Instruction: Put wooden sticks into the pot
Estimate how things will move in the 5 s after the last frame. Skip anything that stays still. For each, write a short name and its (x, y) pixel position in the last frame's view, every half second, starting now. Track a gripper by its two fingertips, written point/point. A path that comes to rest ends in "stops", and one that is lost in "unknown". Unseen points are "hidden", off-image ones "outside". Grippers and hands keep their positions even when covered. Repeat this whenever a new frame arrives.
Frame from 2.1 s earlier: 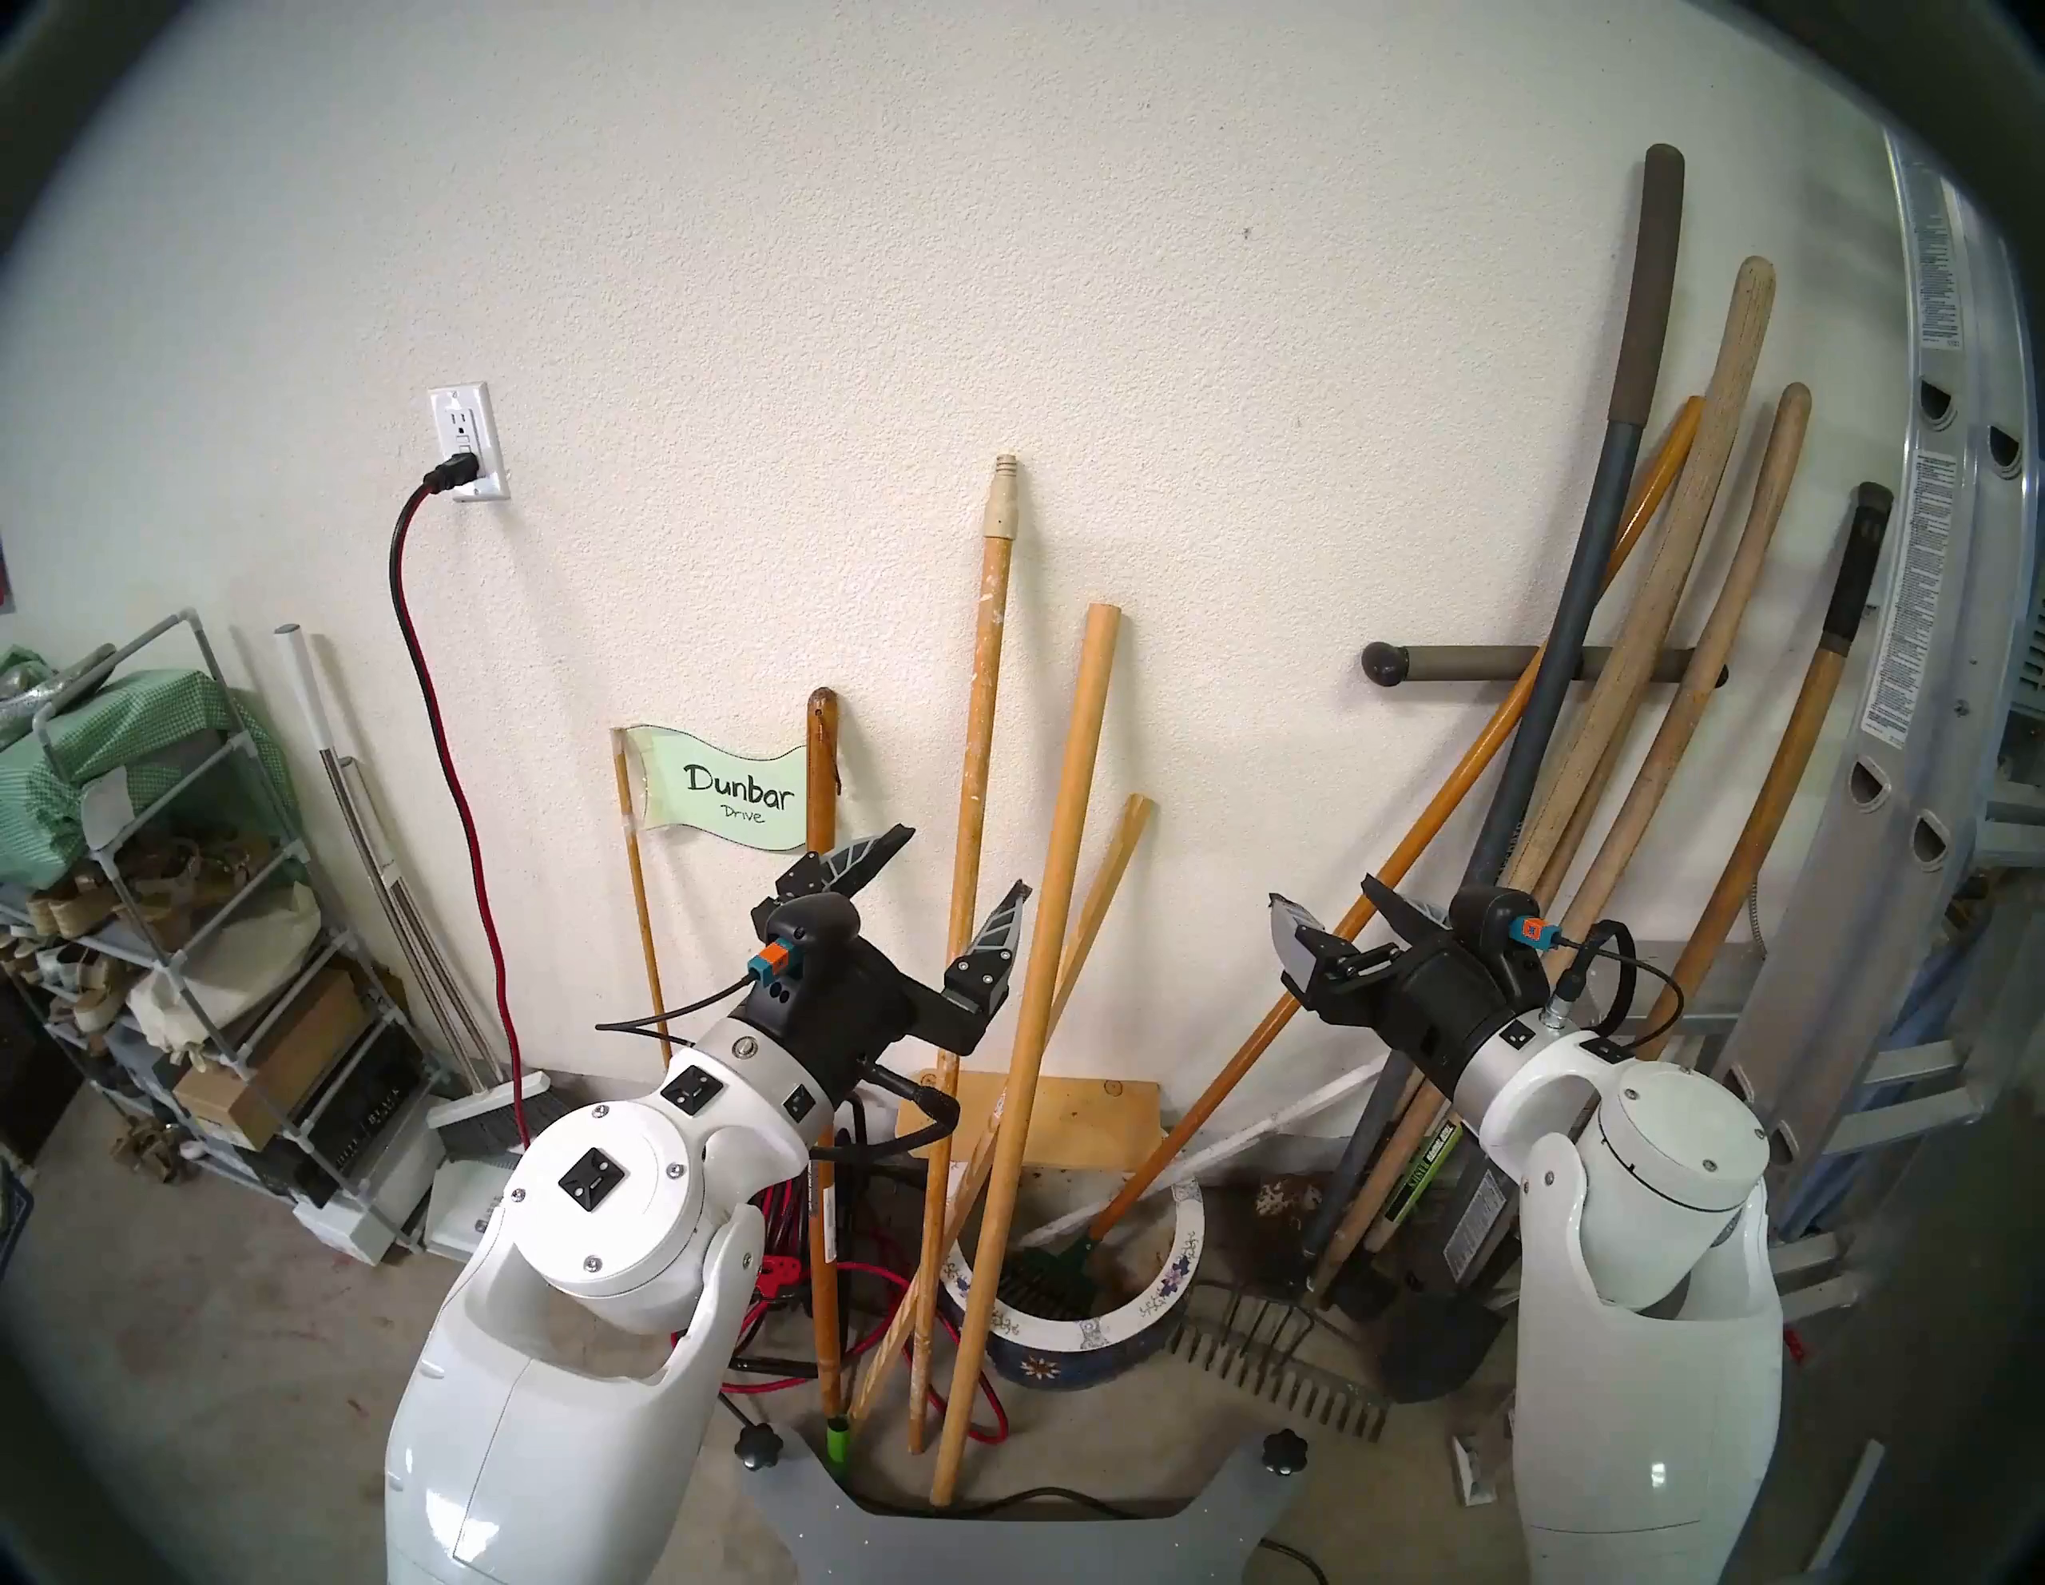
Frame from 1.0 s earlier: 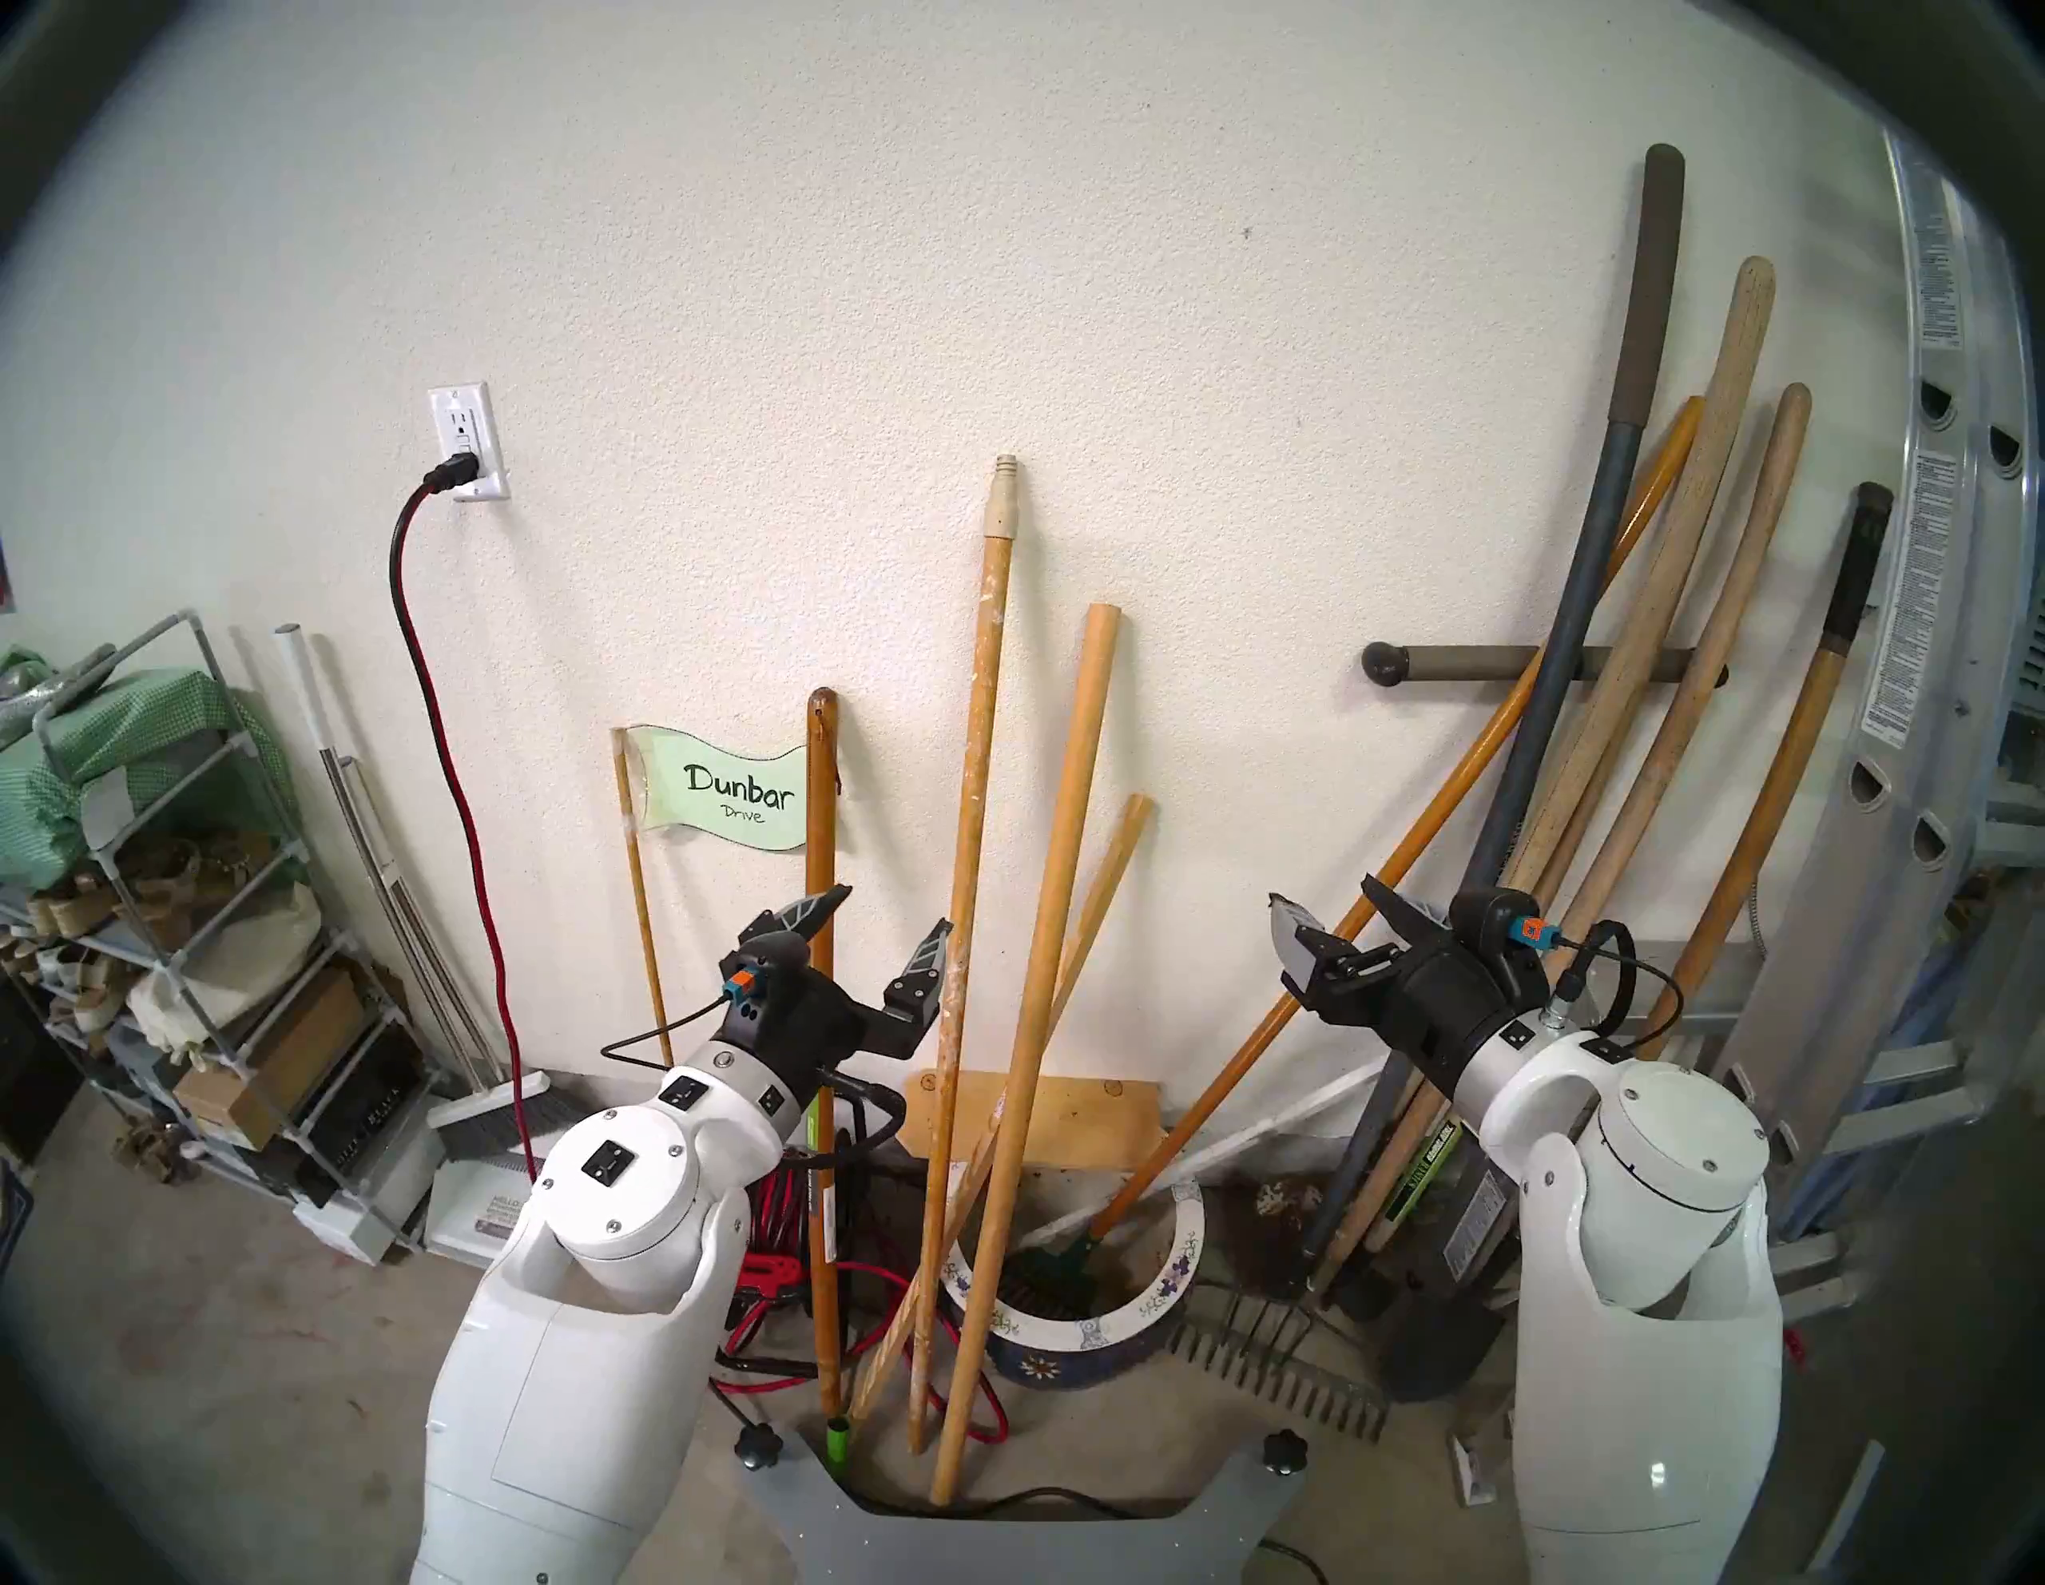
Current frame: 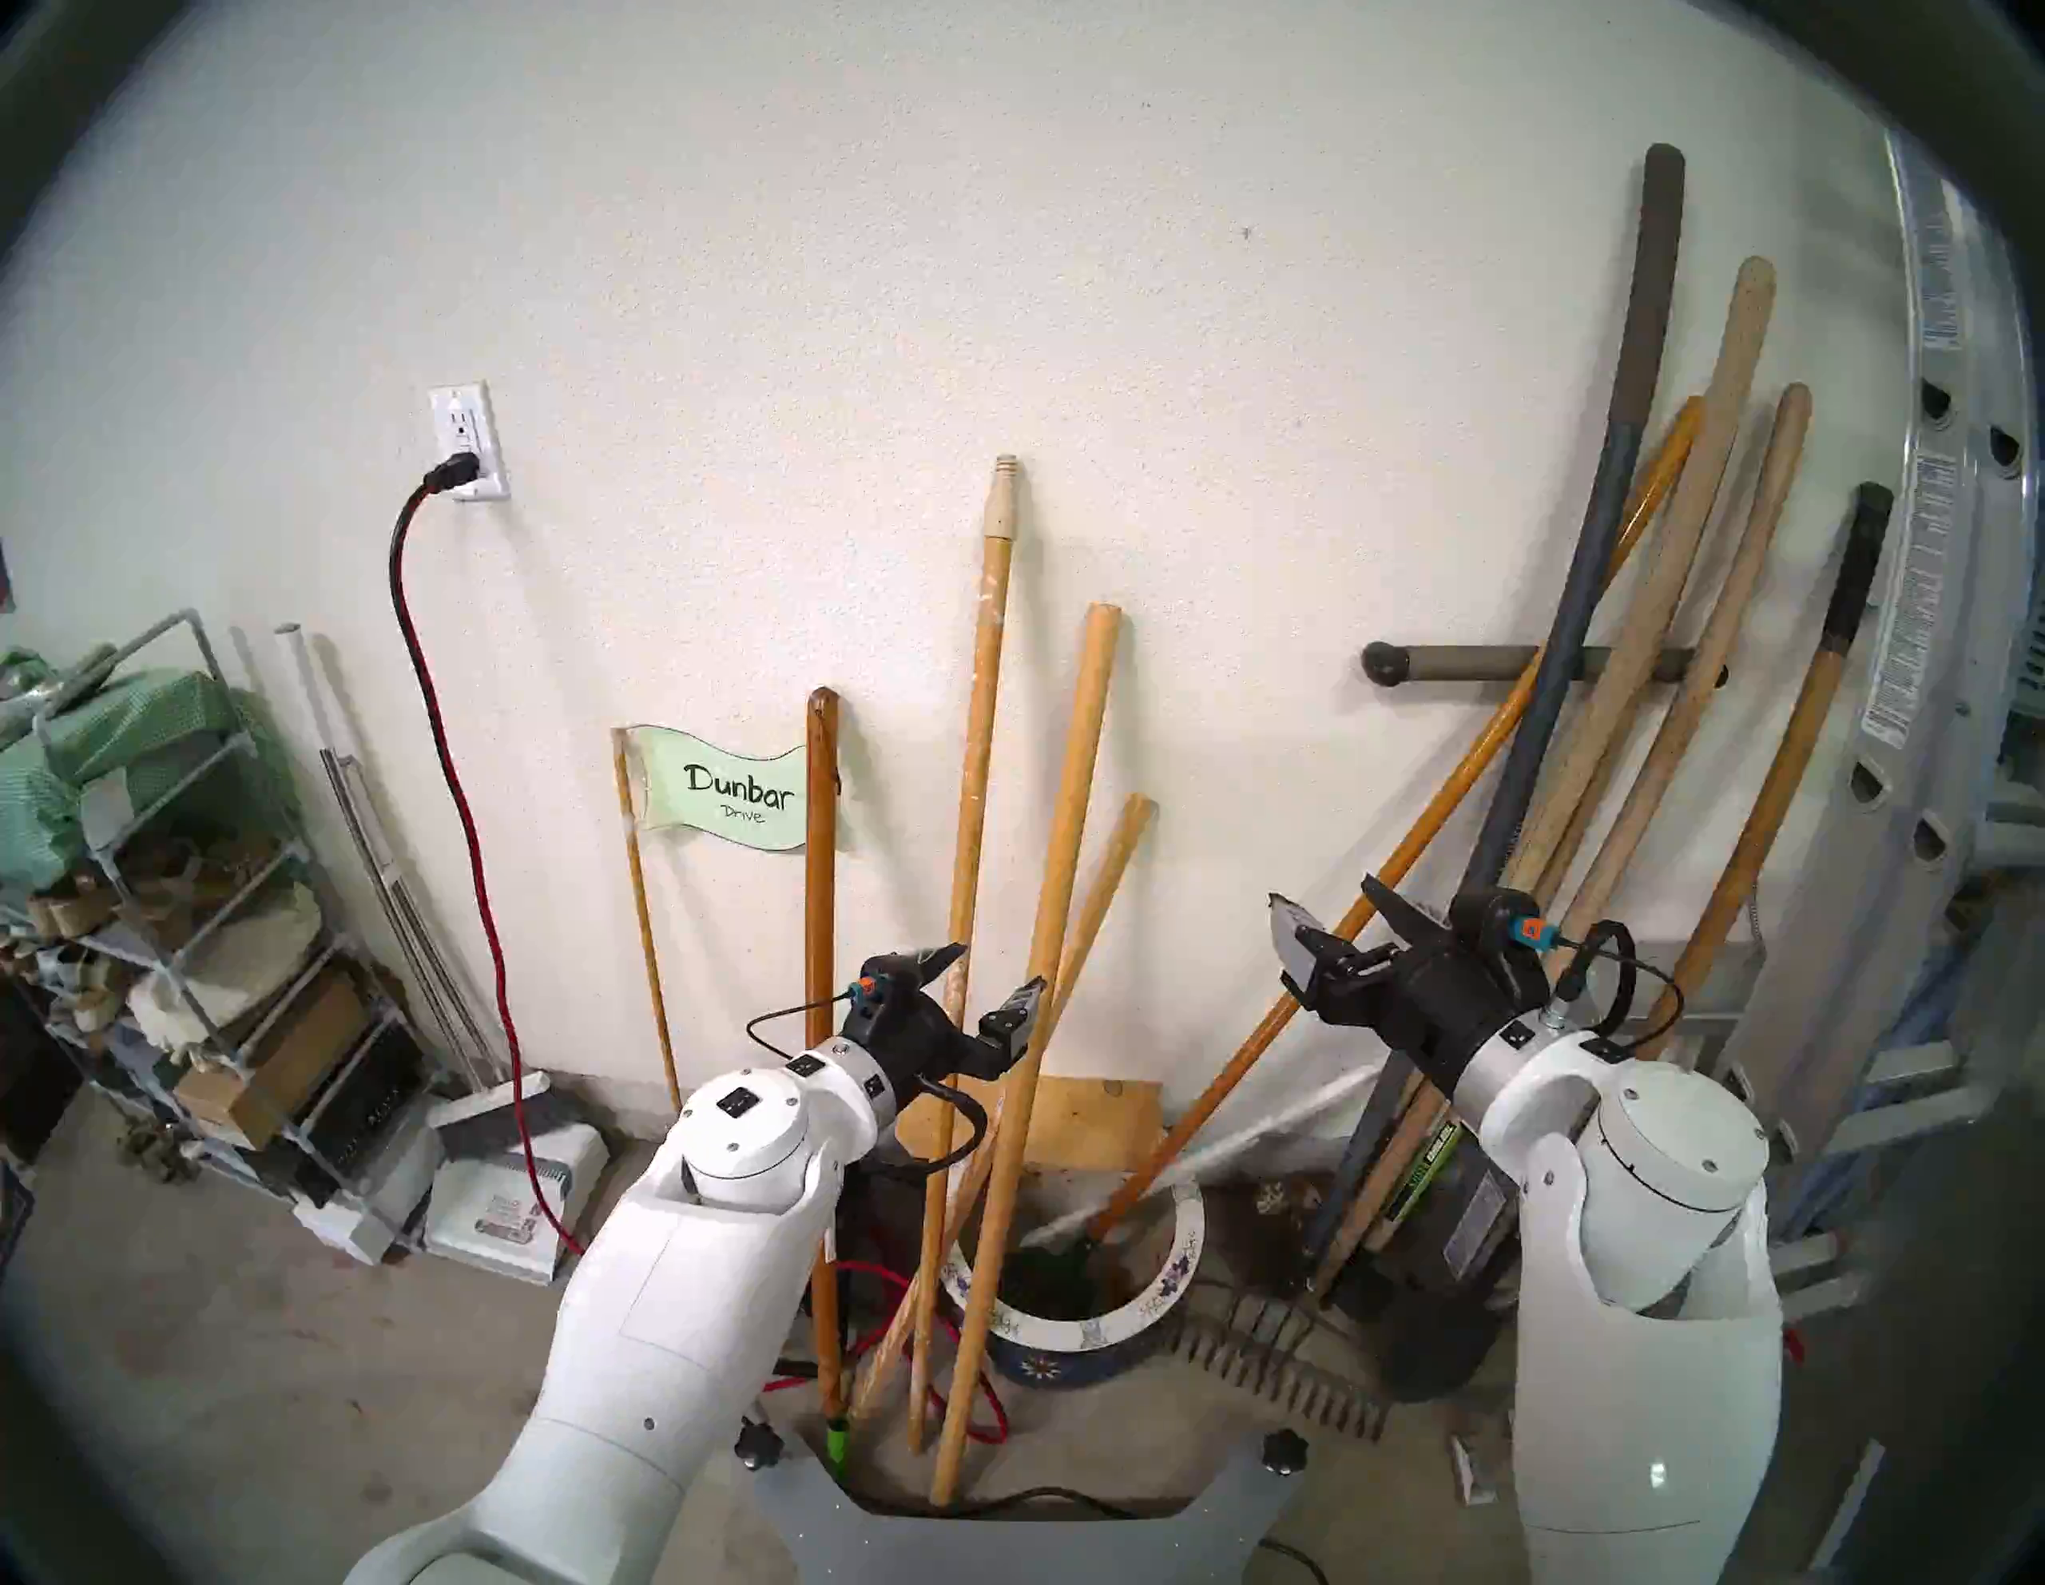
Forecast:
thick plain wooden stick: (1029, 1048) (1029, 1048) (1029, 1048) (1029, 1048) (1029, 1048) (1029, 1048) (1032, 1041) (1041, 1022) (1050, 1004) (1070, 953) (1100, 883)
robot's left gripper: (963, 945)/(1037, 974) (989, 940)/(1059, 972) (990, 946)/(1058, 976) (1002, 948)/(1069, 976) (1027, 949)/(1092, 977) (1022, 950)/(1085, 974) (1039, 957)/(1066, 967) (1051, 958)/(1071, 967) (1066, 928)/(1087, 937) (1079, 893)/(1101, 901) (1110, 808)/(1134, 817)

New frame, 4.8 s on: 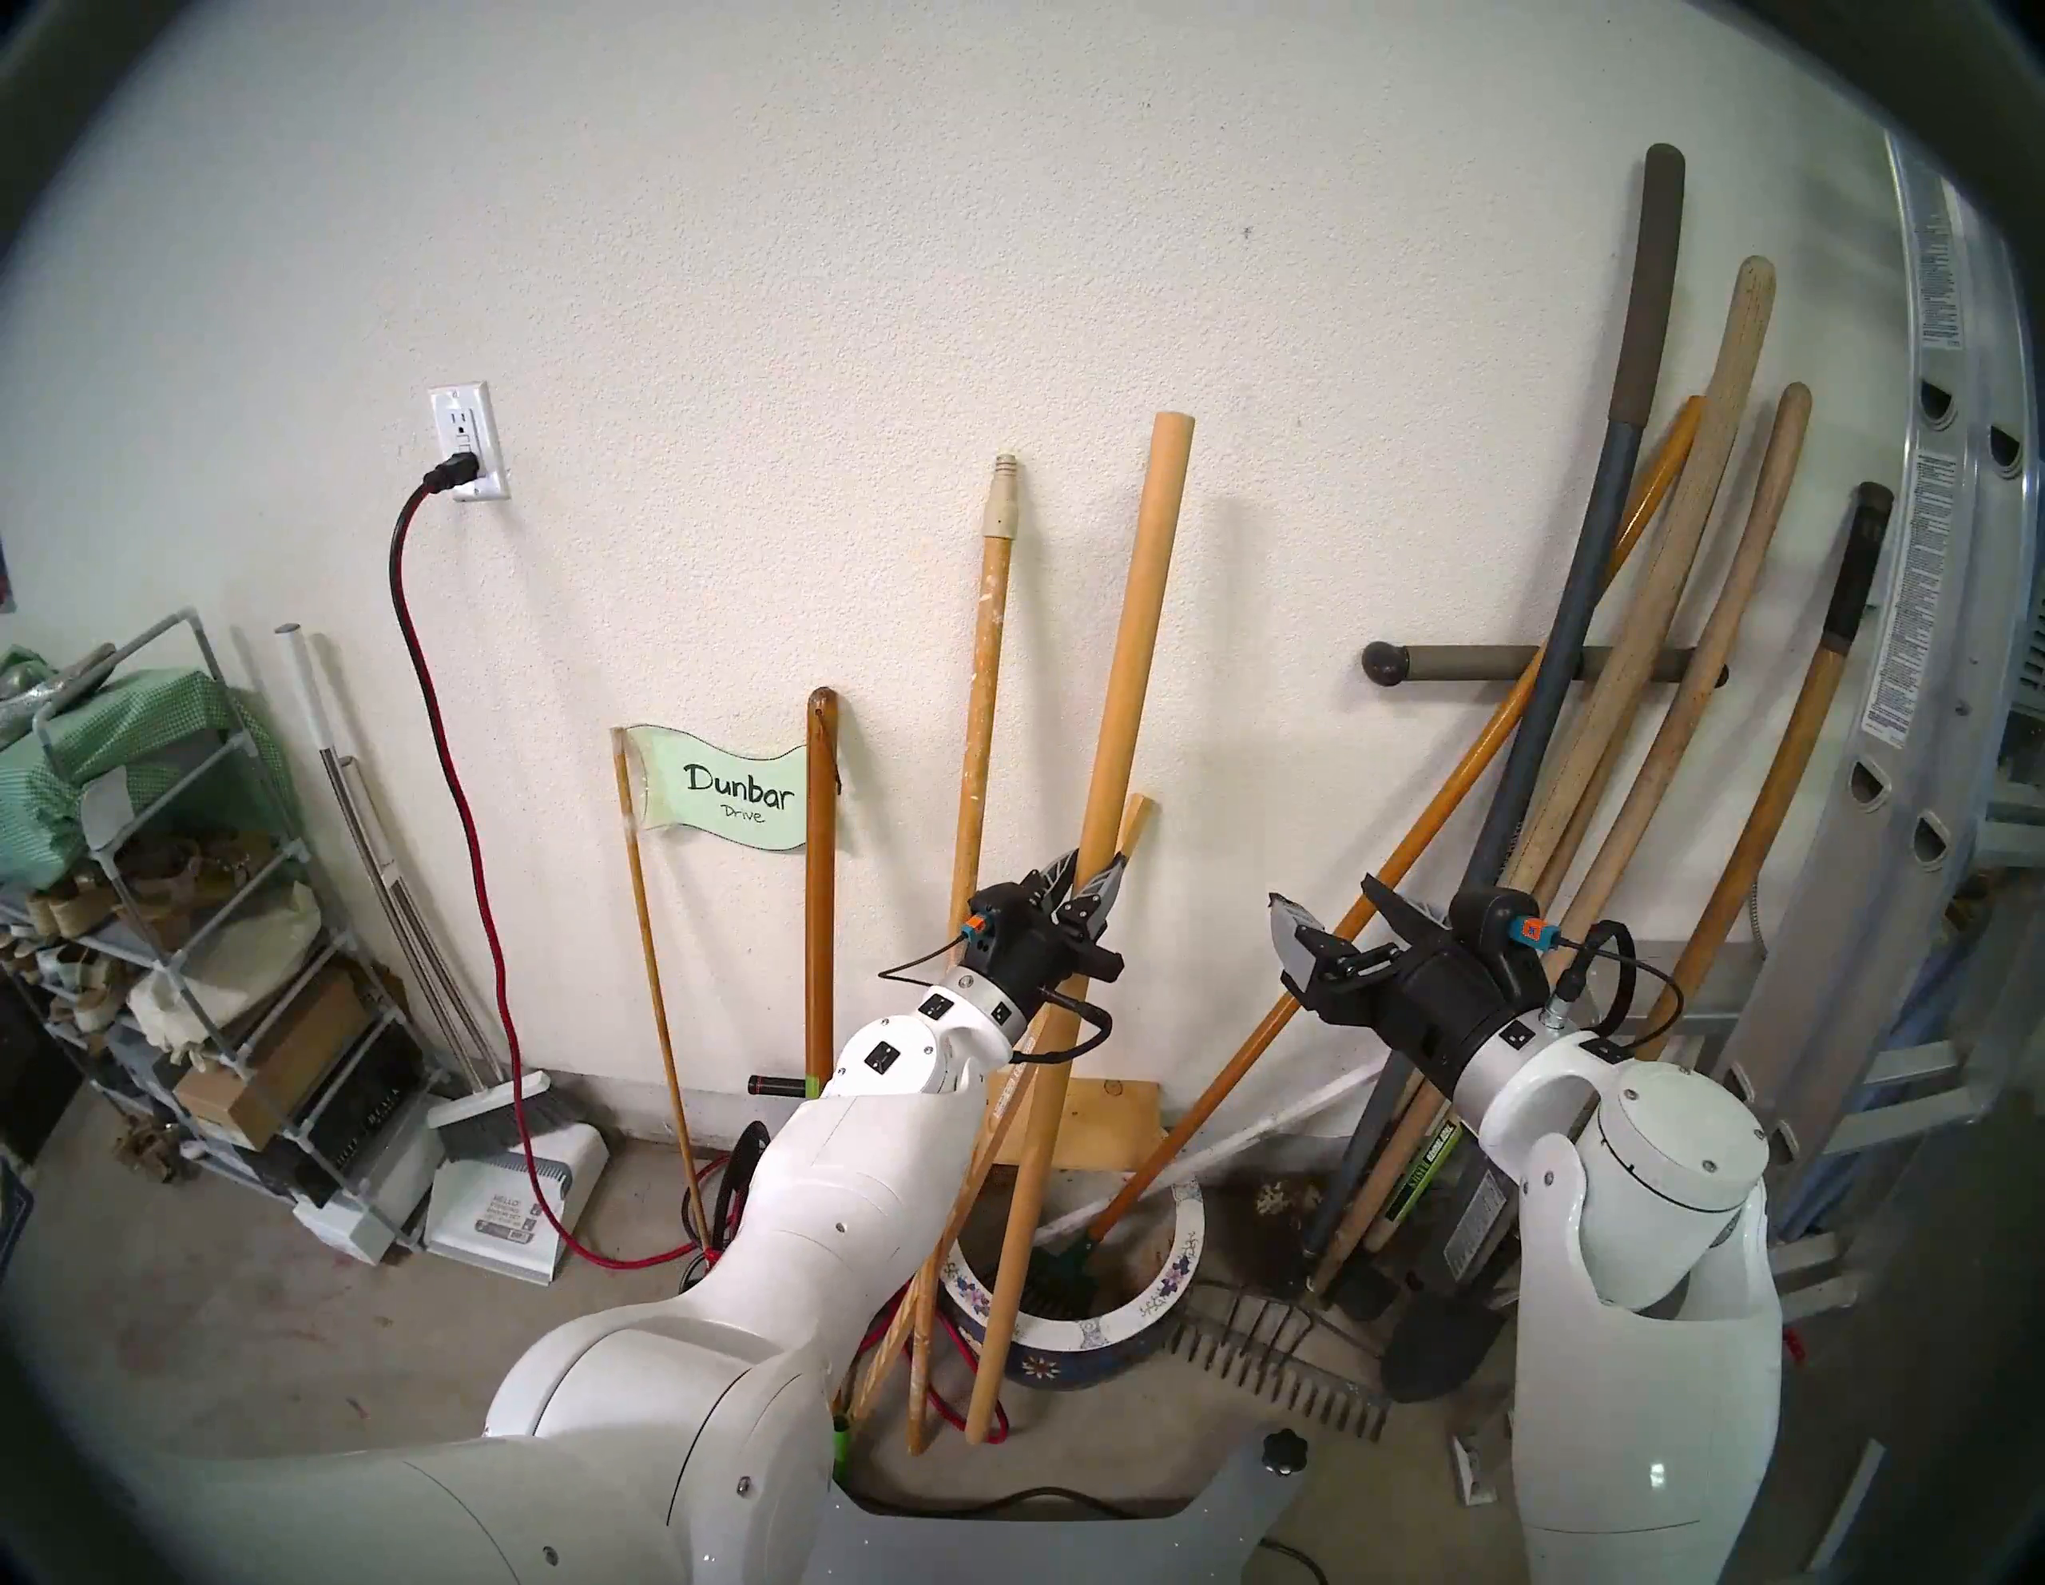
thick plain wooden stick: (1083, 917) (1125, 831) (1144, 735) (1182, 595) (1201, 530) (1196, 615) (1167, 631) (1144, 641) (1116, 699) (1104, 782) (1106, 846)
robot's left gripper: (1096, 843)/(1119, 851) (1137, 767)/(1162, 778) (1153, 692)/(1180, 705) (1192, 599)/(1223, 616) (1213, 573)/(1244, 589) (1212, 588)/(1243, 602) (1162, 636)/(1192, 648) (1136, 689)/(1167, 700) (1123, 738)/(1152, 748) (1102, 830)/(1127, 838) (1111, 878)/(1135, 885)

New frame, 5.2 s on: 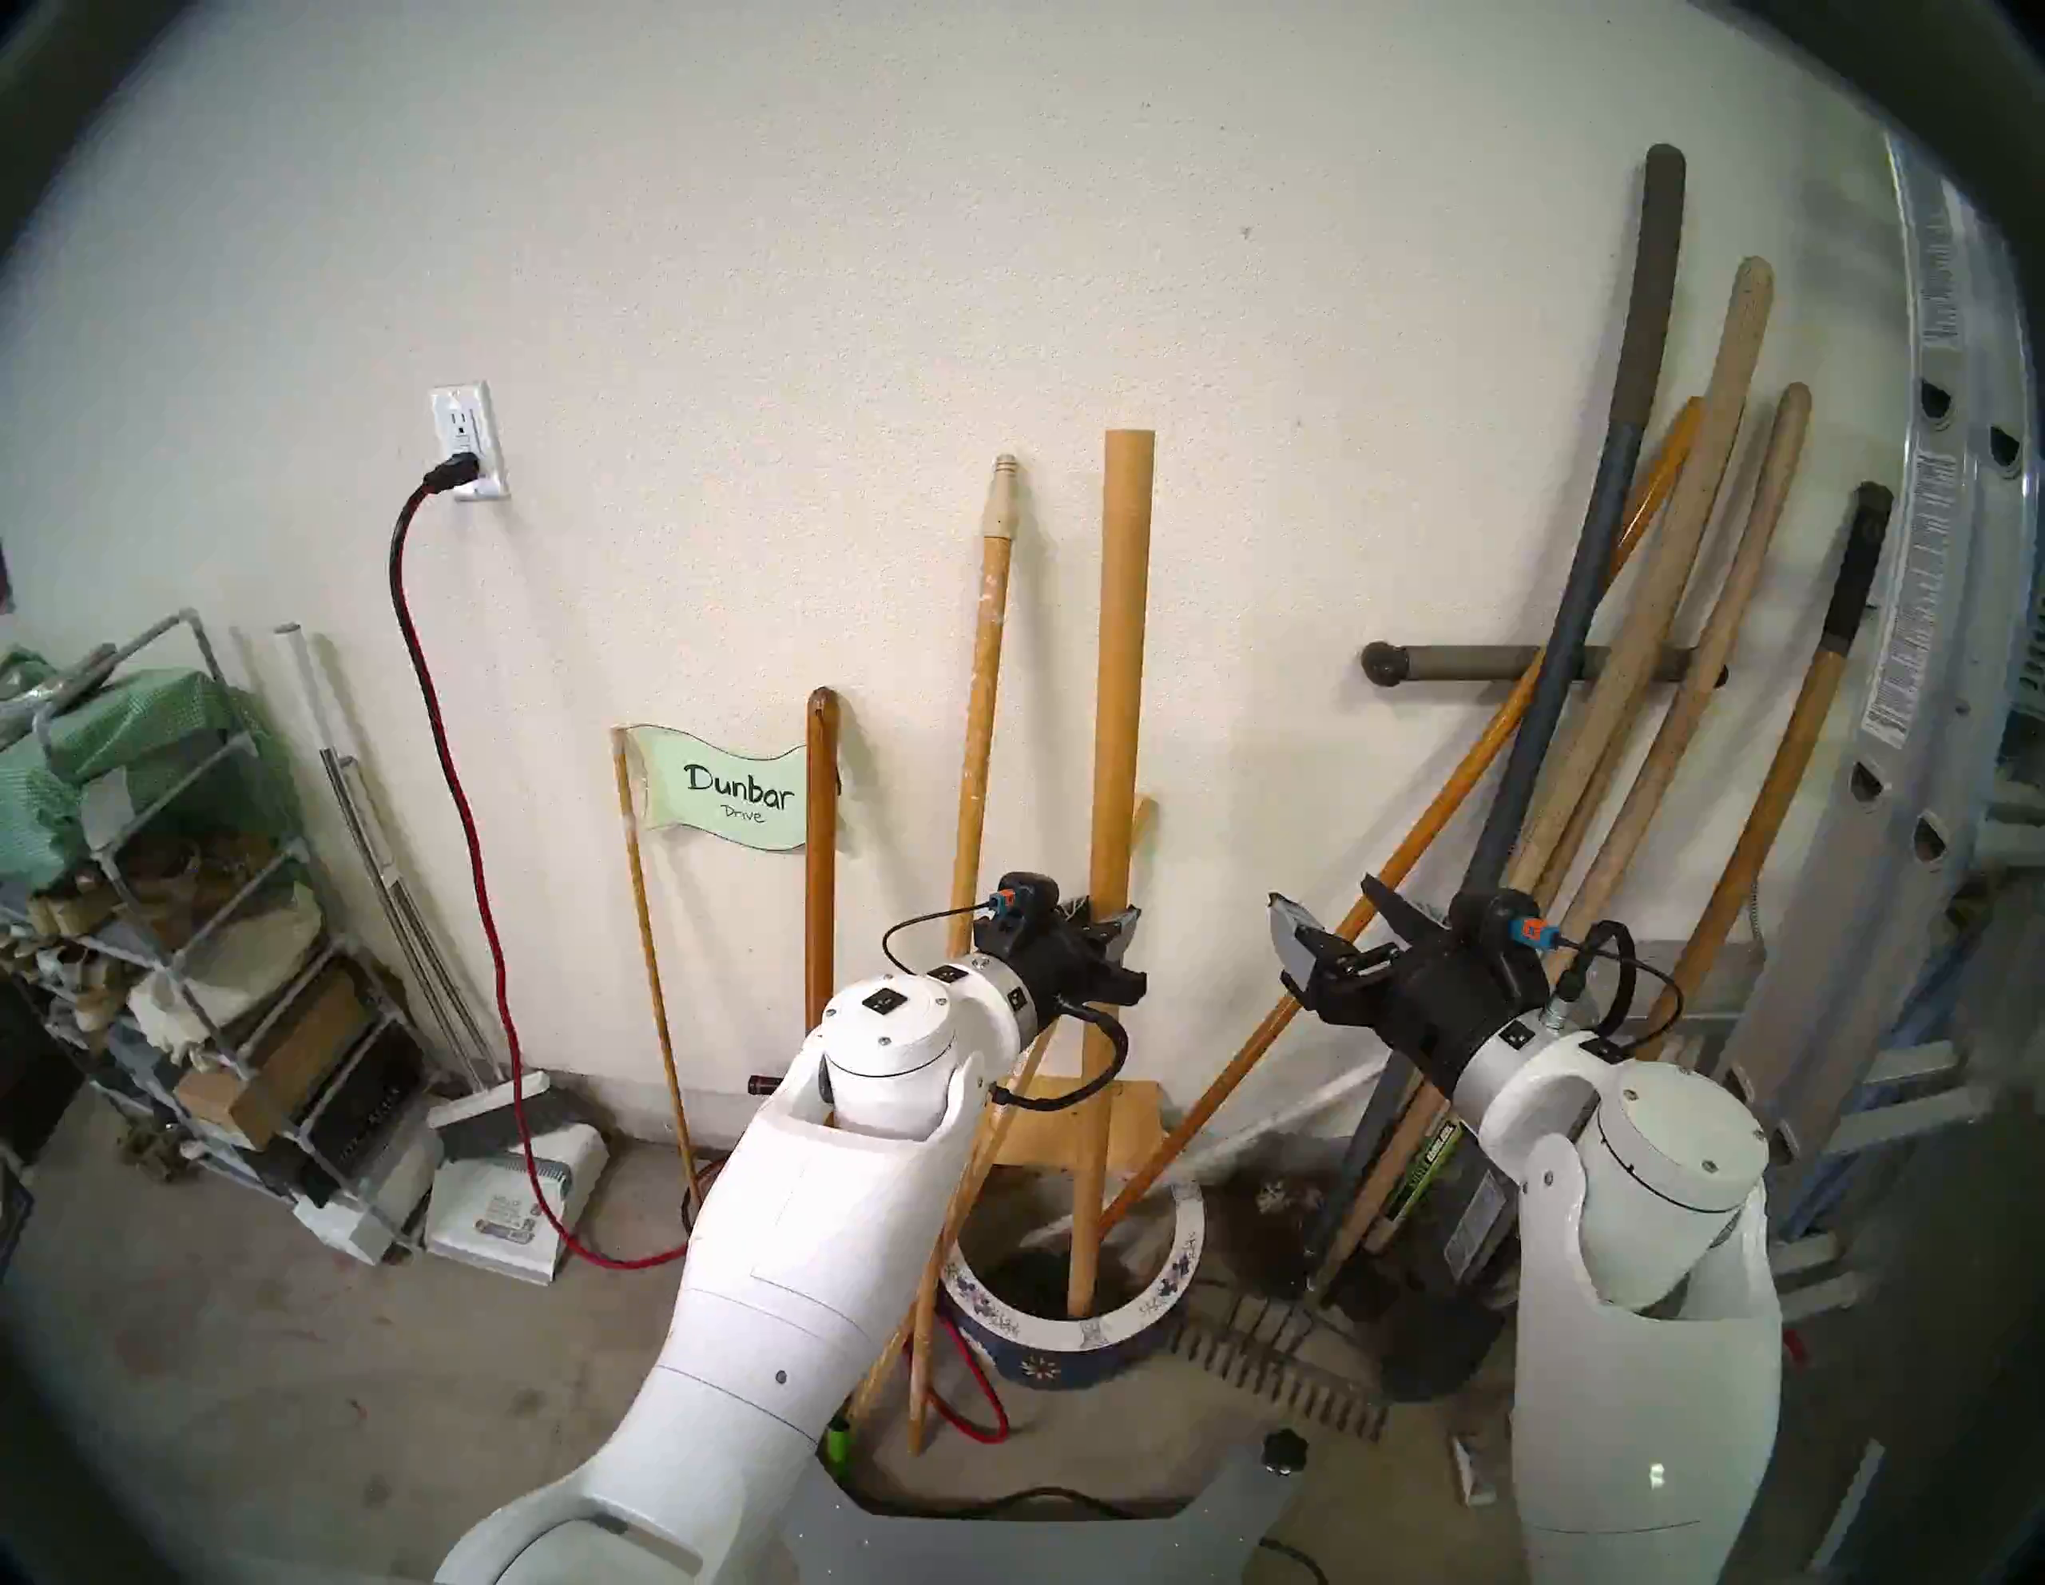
thick plain wooden stick: (1109, 866) (1112, 898) (1118, 898) (1125, 898) stops
robot's left gripper: (1112, 894)/(1135, 901) (1113, 921)/(1134, 928) (1121, 910)/(1142, 915) (1125, 891)/(1146, 896) (1142, 885)/(1162, 889) (1142, 878)/(1162, 884) (1141, 876)/(1162, 881) (1140, 875)/(1161, 879) (1132, 873)/(1157, 878) (1132, 870)/(1163, 876) (1119, 860)/(1186, 877)

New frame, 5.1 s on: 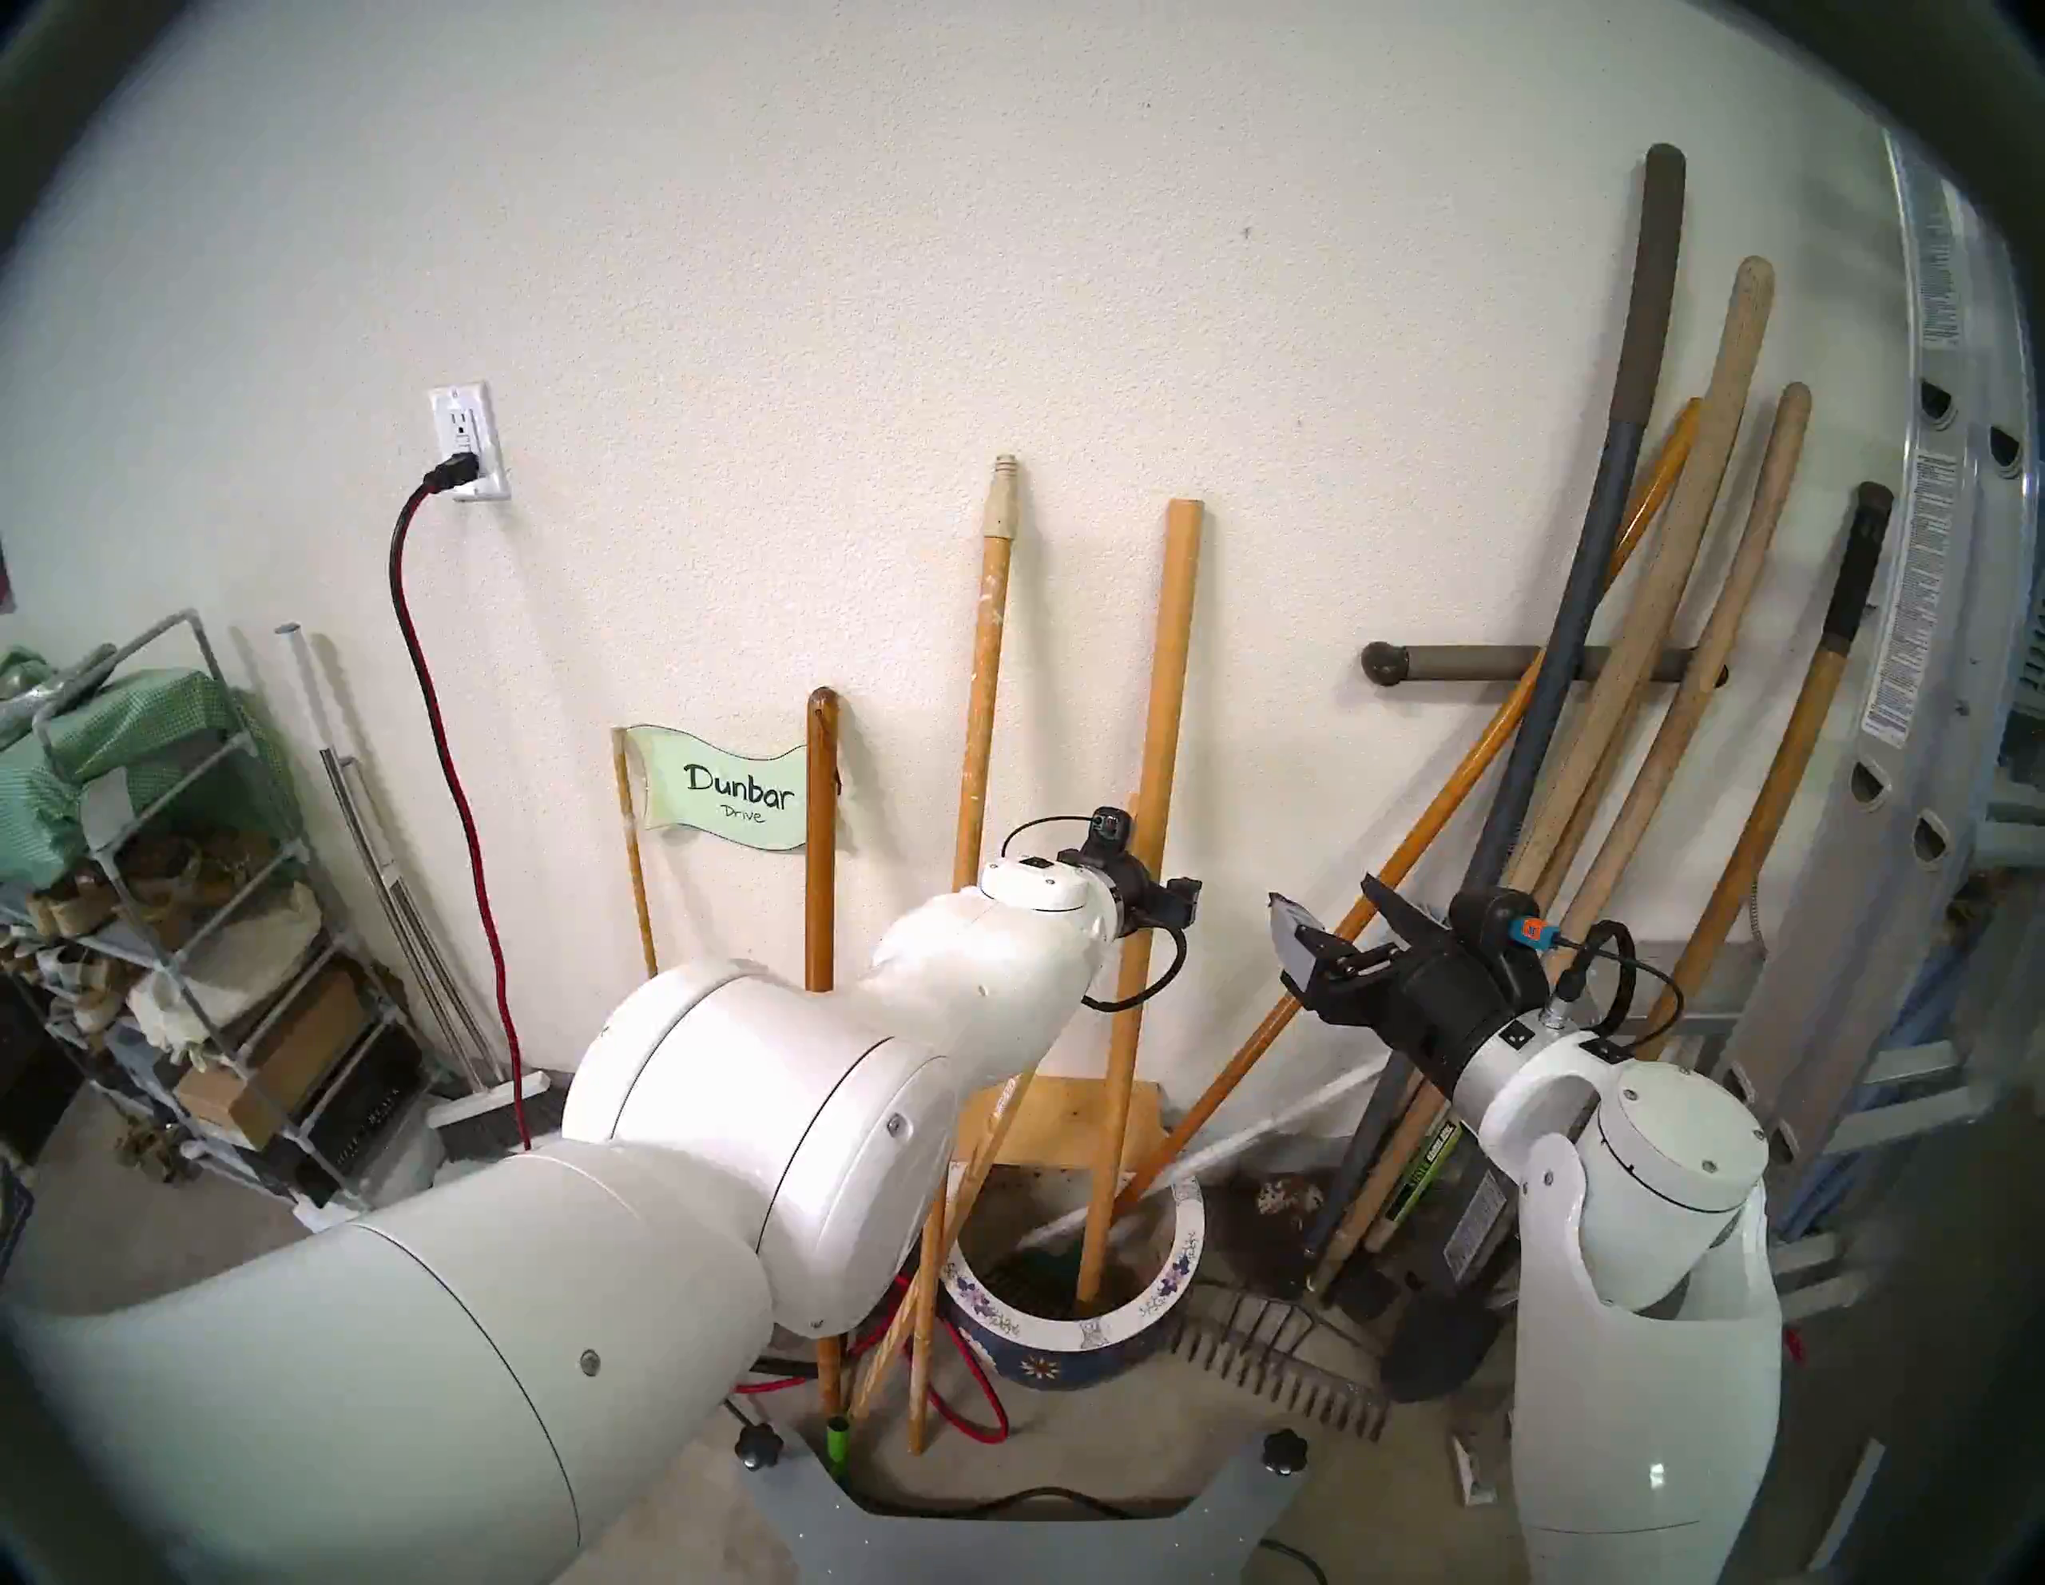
robot's left gripper: (1120, 858)/(1187, 876) (1124, 867)/(1193, 882) (1142, 840)/(1211, 857) (1151, 842)/(1220, 862) (1135, 826)/(1204, 850) (1156, 810)/(1227, 837) (1149, 797)/(1224, 824) (1107, 807)/(1185, 833) (1088, 823)/(1170, 846) (1007, 857)/(1095, 875) (948, 892)/(1034, 906)

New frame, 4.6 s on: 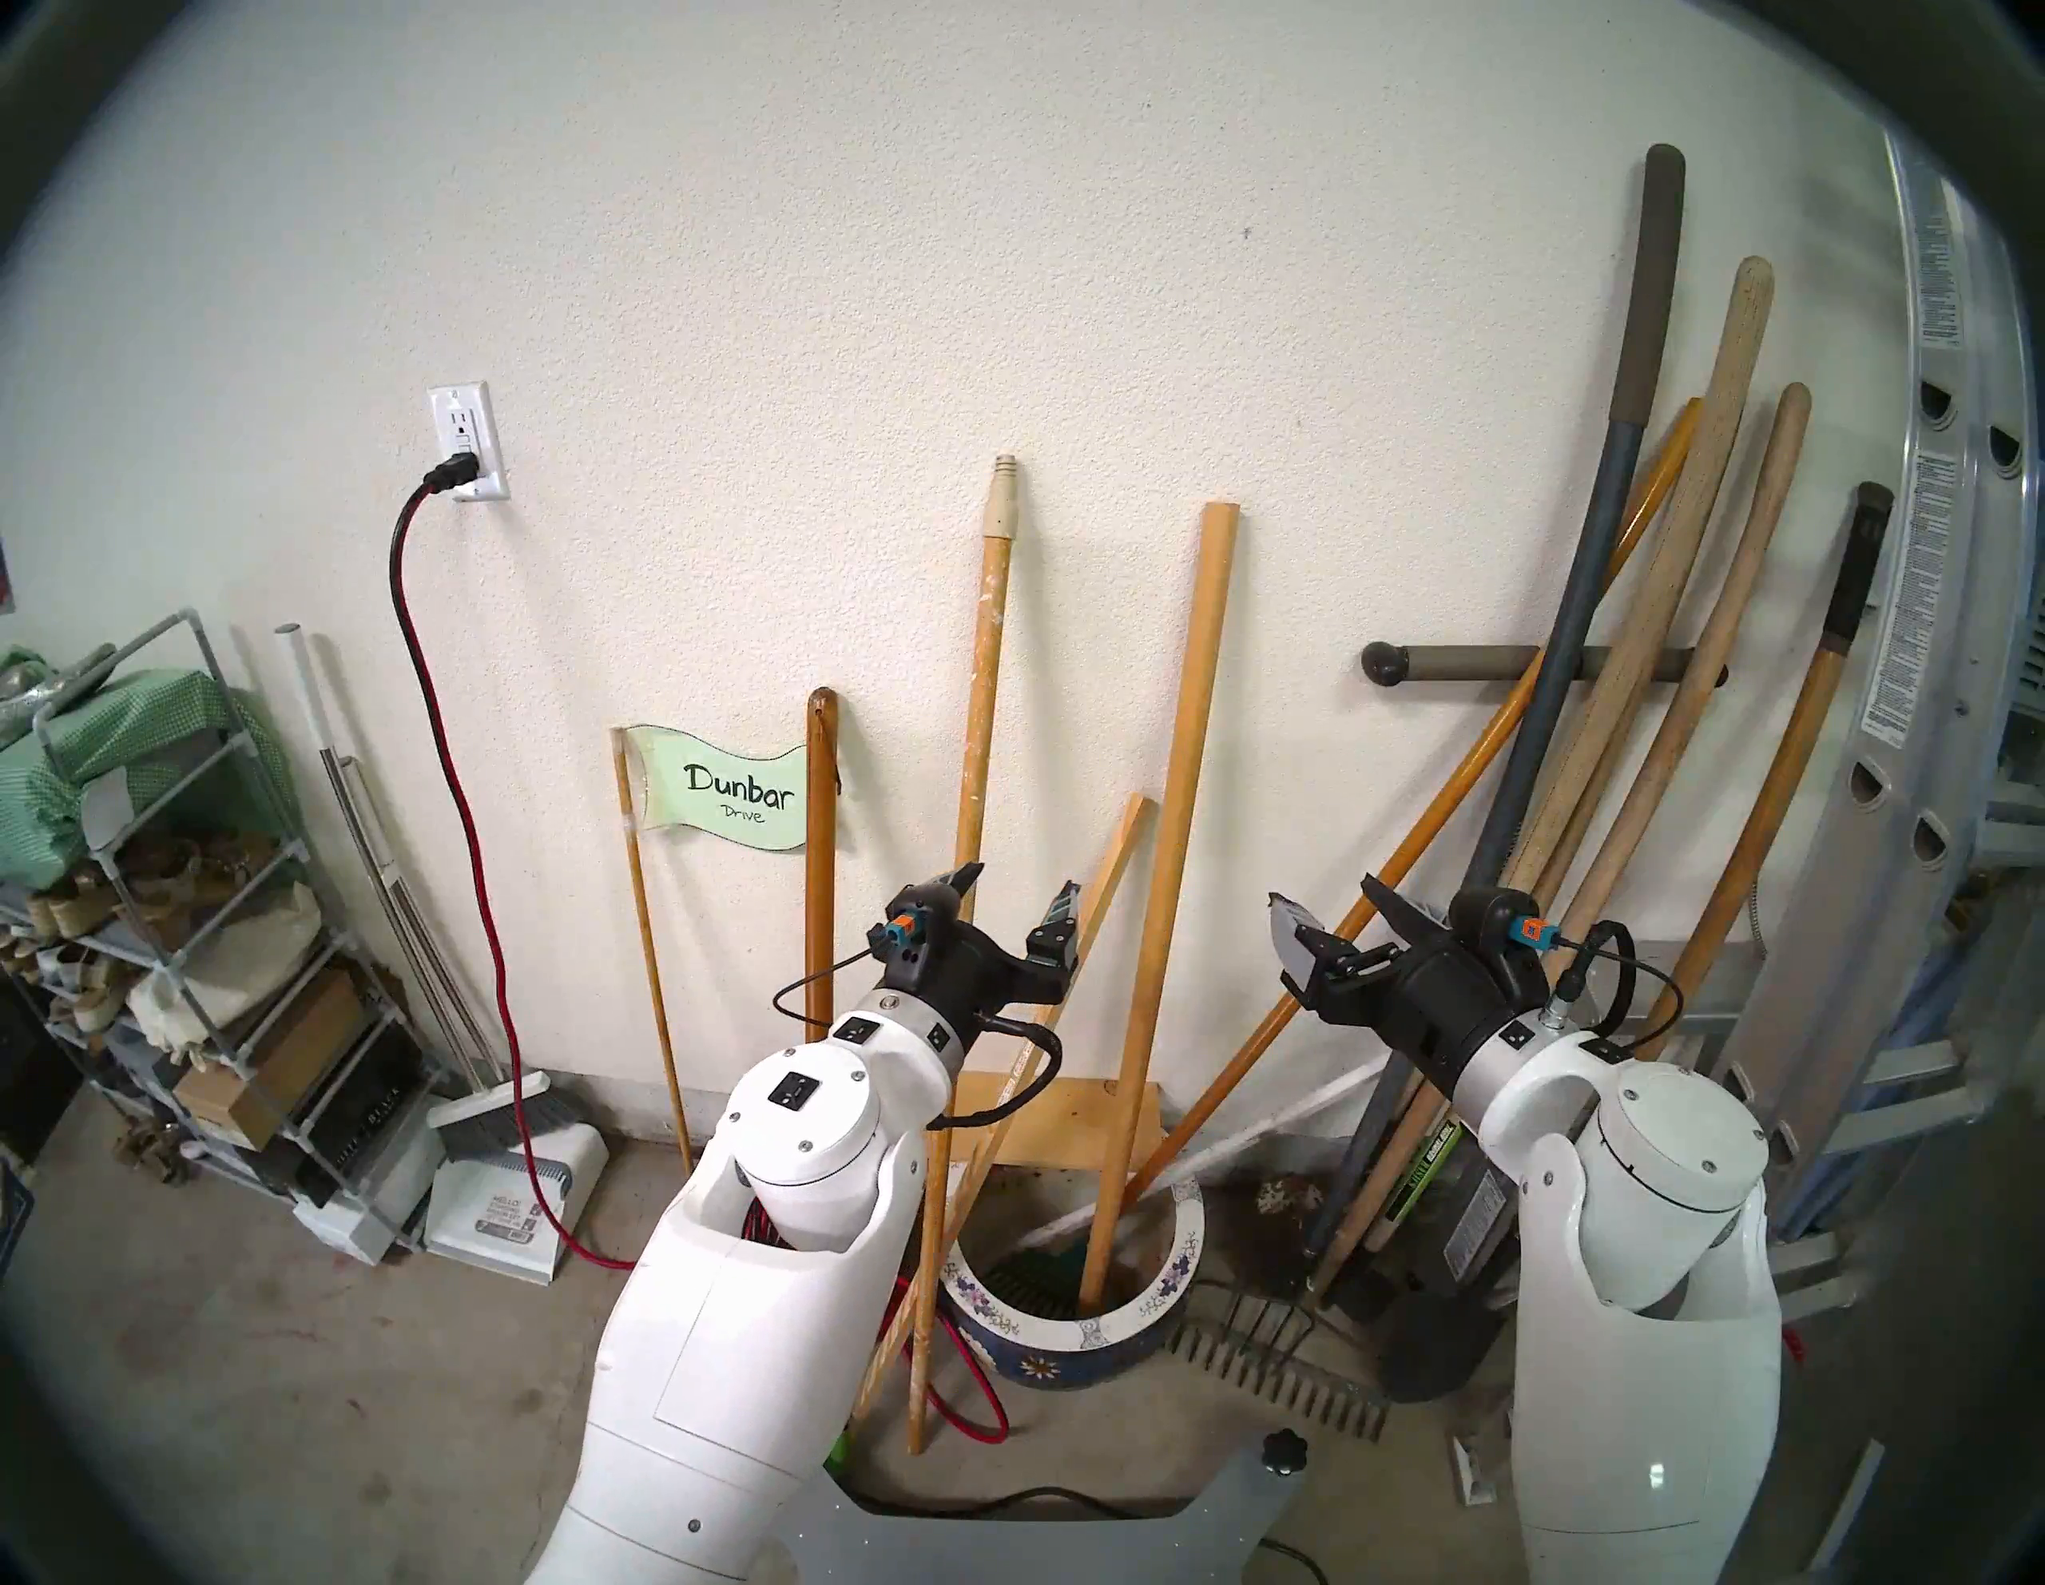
robot's left gripper: (984, 863)/(1072, 879) (945, 897)/(1030, 911) (926, 895)/(1007, 906) (923, 890)/(1000, 900) (927, 886)/(999, 896) (940, 882)/(1011, 893) (927, 887)/(997, 897) (949, 894)/(978, 898) (957, 894)/(974, 897) (979, 897)/(997, 900) (978, 923)/(997, 925)

